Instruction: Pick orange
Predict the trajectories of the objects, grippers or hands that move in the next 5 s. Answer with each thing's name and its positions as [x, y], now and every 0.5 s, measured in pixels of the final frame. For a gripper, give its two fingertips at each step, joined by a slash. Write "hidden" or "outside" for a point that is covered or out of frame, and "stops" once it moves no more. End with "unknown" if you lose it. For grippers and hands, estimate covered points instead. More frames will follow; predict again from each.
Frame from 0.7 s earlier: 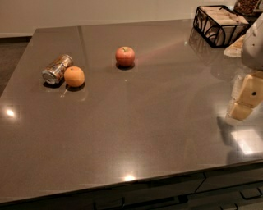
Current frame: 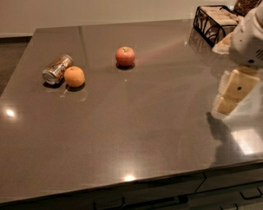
orange: [74, 77] [74, 77] [74, 77] [74, 77] [74, 77] [74, 77] [74, 77] [74, 77] [74, 76] [76, 71] [80, 57]
robot gripper: [217, 116]/[221, 91] [175, 103]/[179, 81] [136, 91]/[141, 71] [105, 86]/[109, 67] [84, 86]/[89, 67] [73, 89]/[79, 68] [71, 91]/[77, 70] [69, 93]/[75, 72] [70, 89]/[74, 74] [74, 81]/[76, 71] [78, 68]/[81, 58]

